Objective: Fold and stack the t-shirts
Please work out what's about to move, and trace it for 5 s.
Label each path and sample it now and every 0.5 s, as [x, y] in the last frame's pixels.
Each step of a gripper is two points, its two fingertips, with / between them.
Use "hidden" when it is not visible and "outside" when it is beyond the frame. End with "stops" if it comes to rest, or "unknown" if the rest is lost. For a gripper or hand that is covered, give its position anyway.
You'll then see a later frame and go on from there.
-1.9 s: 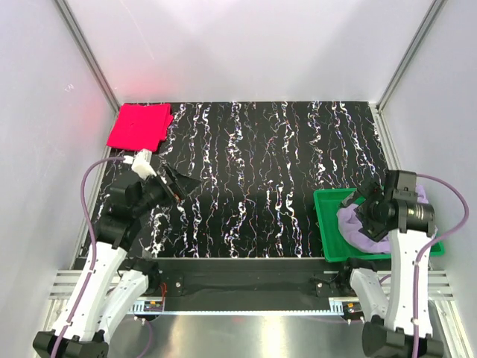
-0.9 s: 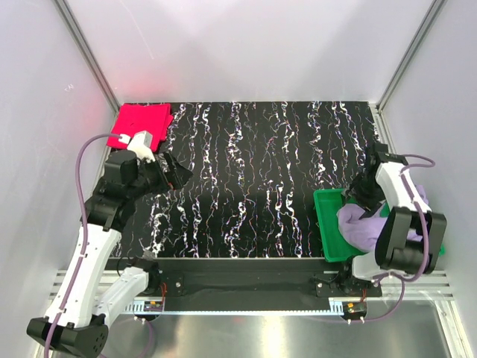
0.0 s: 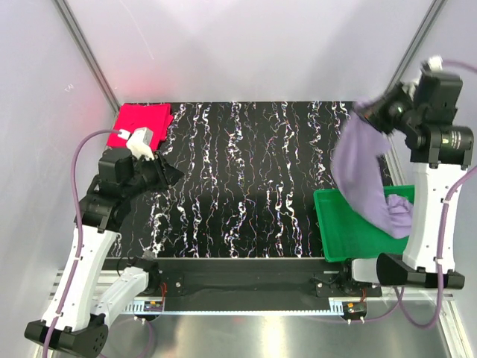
purple t-shirt: [369, 177] [284, 164] [258, 210] [244, 146] [220, 209] [239, 207] [252, 207] [252, 208] [252, 208] [251, 208] [247, 205]
robot's left gripper: [178, 173]/[183, 173] [167, 181]/[176, 181] [147, 194]/[160, 192] [138, 188]/[158, 184] [142, 193]/[161, 188] [184, 207]/[201, 203] [202, 222]/[223, 225] [203, 228]/[222, 232] [203, 231]/[217, 233] [205, 231]/[211, 231] [206, 229]/[207, 229]
robot's right gripper: [355, 110]/[355, 110] [274, 105]/[274, 105] [216, 158]/[216, 158] [237, 61]/[237, 61] [242, 157]/[242, 157] [292, 153]/[292, 153] [299, 150]/[313, 157] [285, 202]/[297, 204] [289, 207]/[301, 208] [290, 209]/[301, 209] [297, 209]/[299, 209]

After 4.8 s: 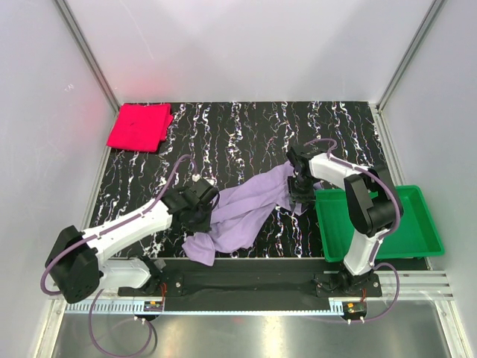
purple t-shirt: [250, 209] [241, 197] [238, 161] [240, 174] [240, 181] [231, 162] stops
robot's left gripper: [206, 230]/[208, 230] [199, 208]/[199, 208] [150, 154]/[150, 154] [122, 138]/[122, 138] [164, 125]/[164, 125] [153, 110]/[176, 110] [139, 174]/[154, 168] [138, 212]/[148, 202] [143, 215]/[151, 205] [146, 206]/[150, 201] [140, 217]/[149, 206]
robot's right gripper: [293, 211]/[301, 211] [296, 190]/[296, 190] [337, 120]/[337, 120] [354, 121]/[354, 121] [298, 93]/[298, 93] [298, 92]/[309, 96] [282, 173]/[284, 173] [295, 215]/[297, 215] [299, 219]/[300, 219] [297, 217]/[298, 218] [294, 215]/[295, 215]

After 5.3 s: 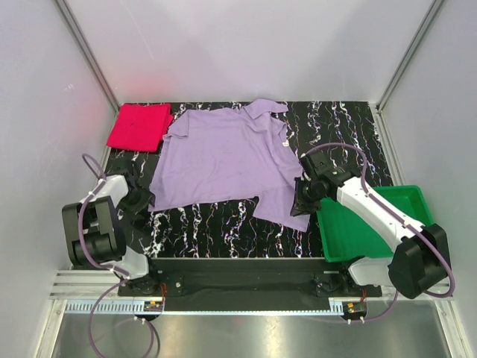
purple t-shirt: [231, 162] [231, 162] [231, 162] [228, 164] [225, 166] [225, 166] [223, 168] [222, 167] [220, 157] [221, 142] [238, 175]
robot's left gripper: [143, 217]/[152, 206] [149, 211]/[154, 205] [152, 205]/[152, 205] [139, 212]/[139, 212] [137, 215]/[137, 215] [135, 215]/[135, 215] [131, 216]/[131, 216] [131, 216]/[131, 216] [124, 185]/[124, 185] [81, 109]/[81, 109] [37, 93]/[37, 93]
robot's right gripper: [292, 214]/[293, 214] [293, 217]/[294, 217] [293, 223]/[300, 224] [296, 230]/[303, 231] [294, 234]/[305, 236] [295, 234]/[302, 236] [292, 232]/[301, 235] [295, 232]/[295, 232] [302, 165]/[302, 165] [347, 104]/[347, 104] [459, 117]/[459, 117]

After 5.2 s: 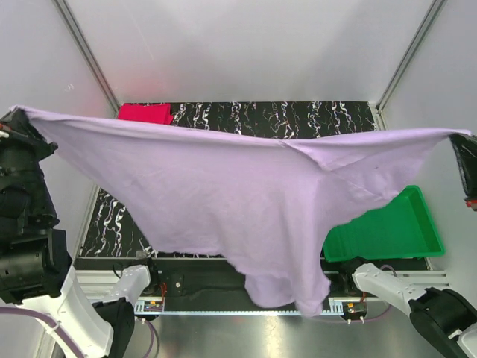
purple t-shirt: [246, 191] [216, 179] [242, 140] [268, 199] [221, 212] [217, 210] [214, 201] [214, 205] [214, 208] [214, 212] [214, 213]
robot's left gripper: [15, 107]/[15, 107] [30, 103]/[30, 103] [15, 108]/[15, 108] outside [94, 133]/[94, 133] [127, 167]/[127, 167] [118, 148]/[118, 148] [122, 154]/[122, 154] [122, 164]/[122, 164] [119, 174]/[119, 174] [121, 182]/[121, 182]
robot's right gripper: [457, 126]/[457, 126] [389, 71]/[389, 71] outside outside [301, 75]/[301, 75] [286, 112]/[286, 112] [276, 98]/[276, 98] [274, 104]/[274, 104] [282, 126]/[282, 126] [285, 155]/[285, 155] [288, 164]/[288, 164]

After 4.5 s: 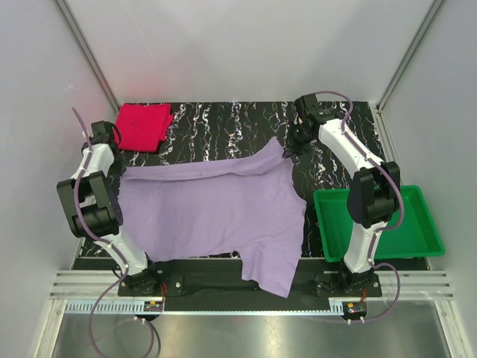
robot's left gripper: [119, 175]/[119, 175] [121, 182]/[121, 182] [121, 183]/[121, 183] [113, 191]/[123, 185] [125, 175]/[130, 170] [134, 179]/[139, 174] stops
robot's right gripper: [285, 156]/[285, 156] [288, 164]/[288, 164] [286, 166]/[286, 166] [286, 177]/[293, 180] [283, 142]/[293, 146] [280, 144]/[288, 147] [281, 149]/[286, 152] [283, 156]/[283, 156] [289, 154]/[289, 154] [292, 164]/[296, 165] [290, 156]/[299, 158]

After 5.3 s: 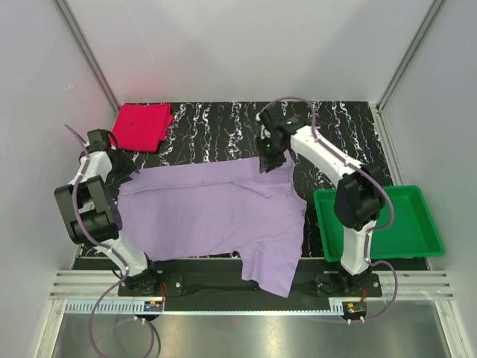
robot's left gripper: [132, 178]/[137, 172] [153, 187]/[160, 182] [154, 191]/[160, 186] [155, 194]/[162, 189] [155, 193]/[162, 188] [156, 195]/[162, 190] [156, 195]/[163, 190] [157, 195]/[163, 190] stops
robot's right gripper: [262, 172]/[267, 171] [252, 193]/[261, 191] [259, 190]/[267, 187] [266, 163]/[271, 162] [260, 166]/[268, 165] [258, 189]/[259, 188] [251, 171]/[252, 171] [257, 158]/[262, 158] [257, 166]/[265, 165] [246, 180]/[254, 178] [248, 176]/[257, 173]

